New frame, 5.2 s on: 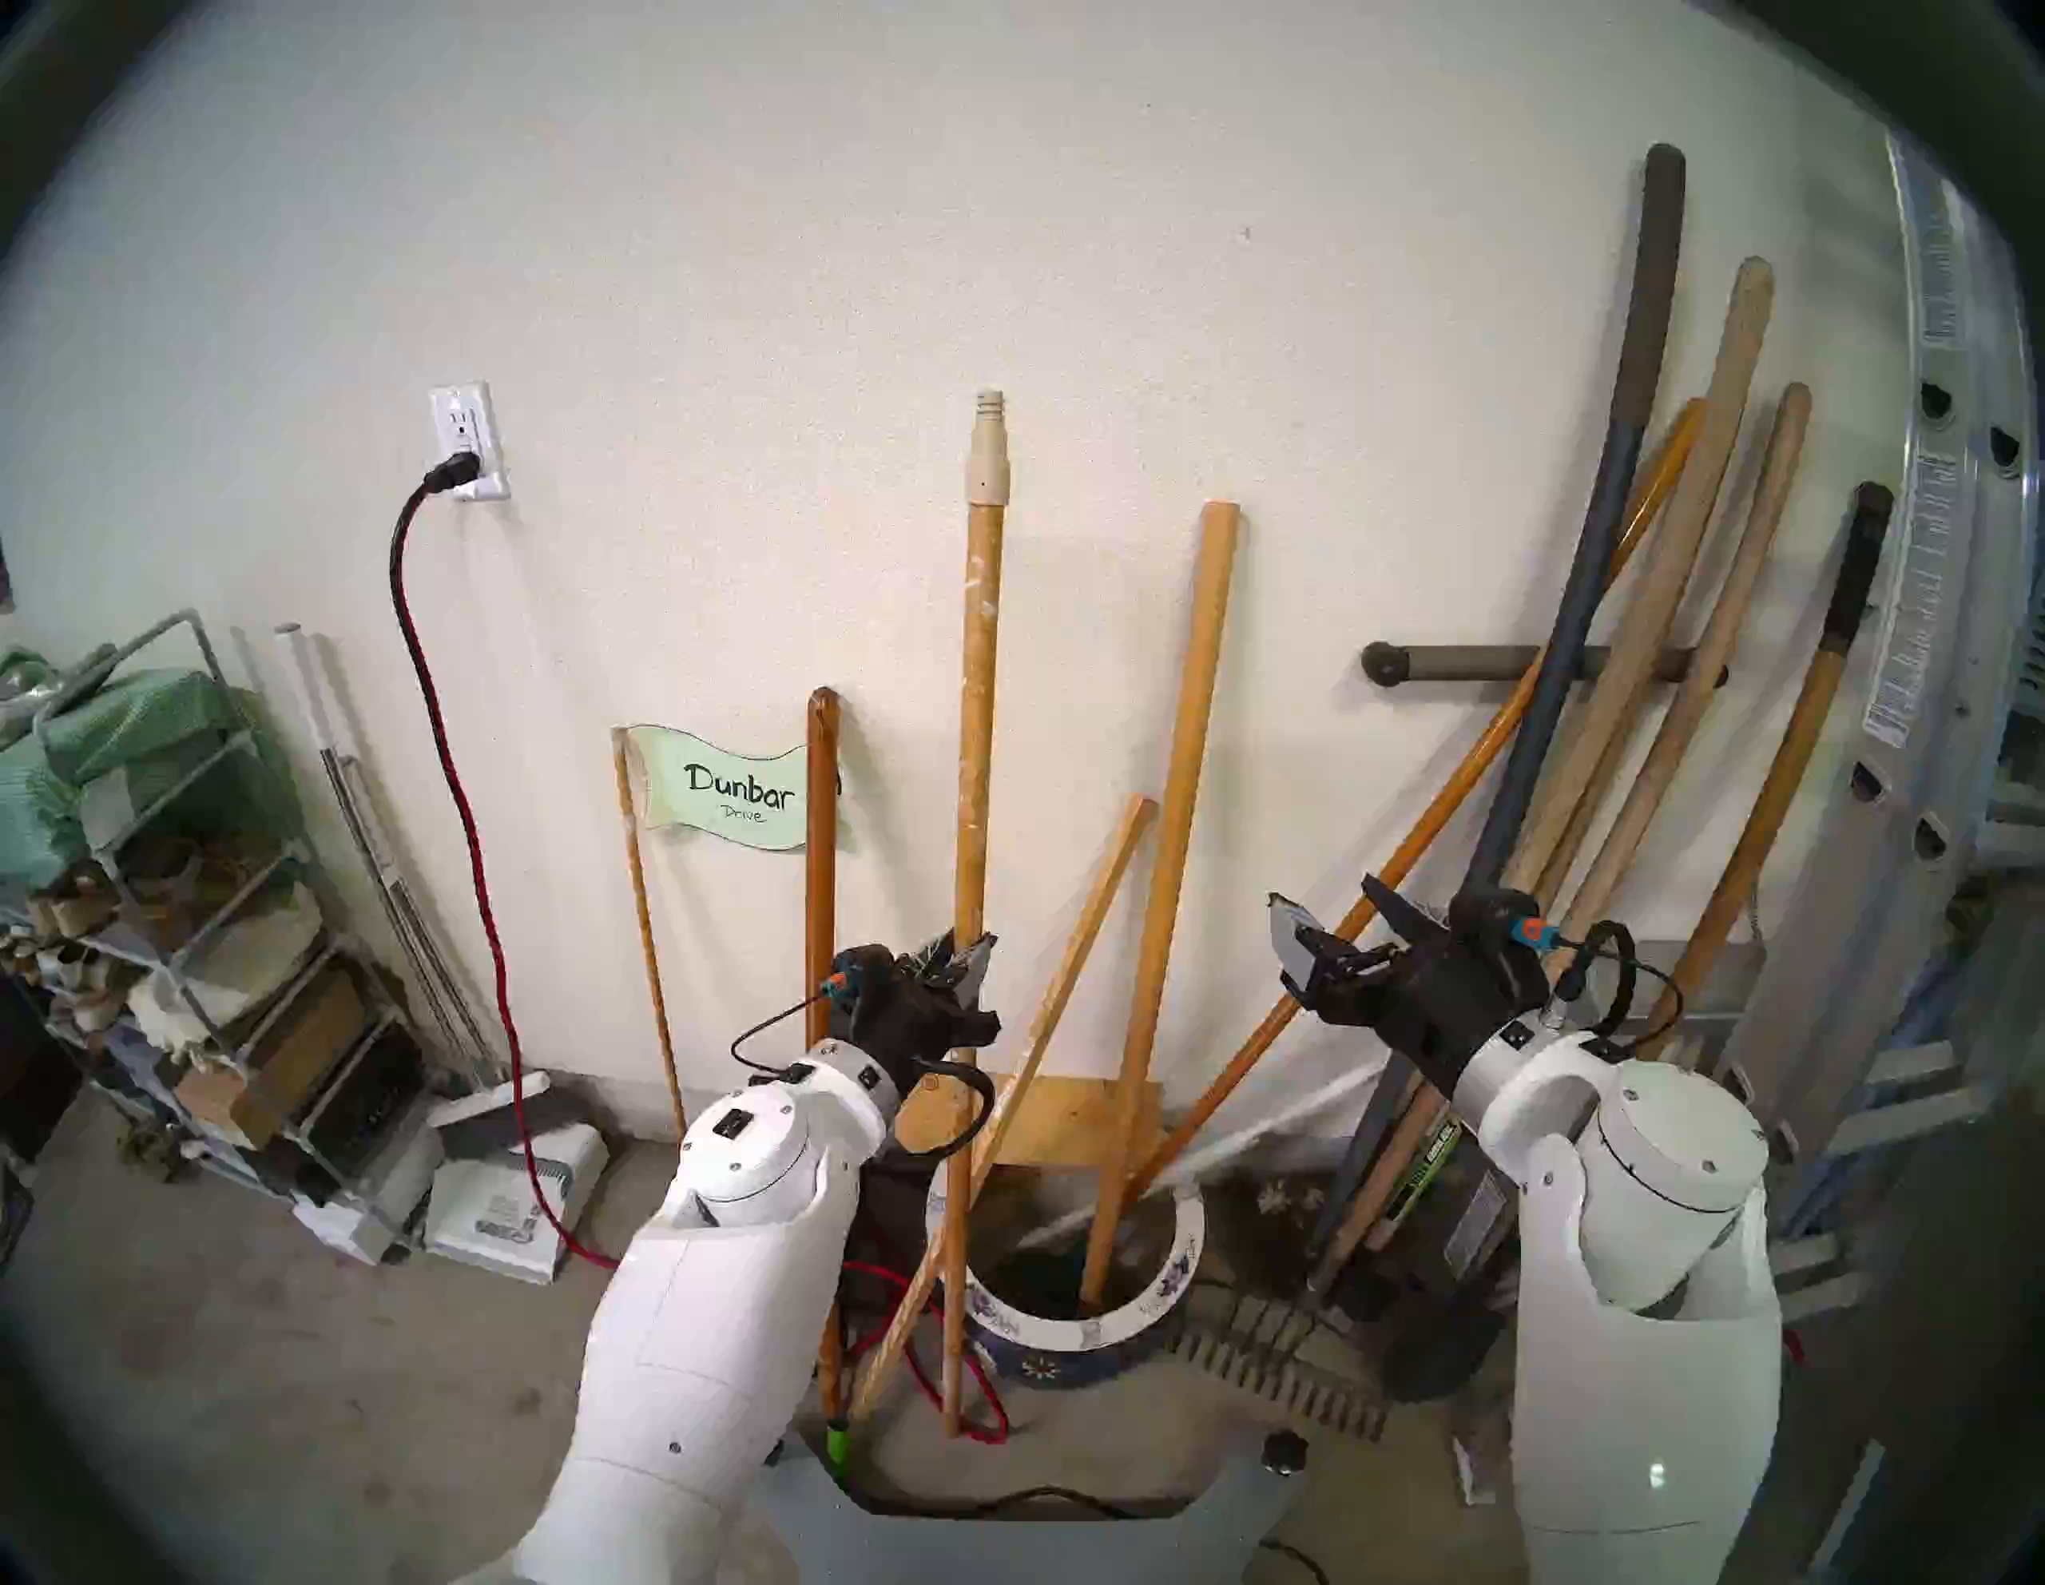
wooden stick with threaded tip: (968, 904) (962, 840) (920, 687) (937, 629) (987, 642) (997, 642) (1010, 633) (1029, 611) (1047, 598) (1056, 619) (1040, 677)
robot's left gripper: (967, 928)/(985, 929) (963, 886)/(983, 889) (928, 758)/(949, 763) (943, 637)/(964, 640) (988, 590)/(1012, 588) (1003, 580)/(1027, 578) (1012, 543)/(1037, 541) (1036, 537)/(1061, 539) (1050, 600)/(1075, 604) (1053, 705)/(1076, 710) (1047, 769)/(1068, 772)

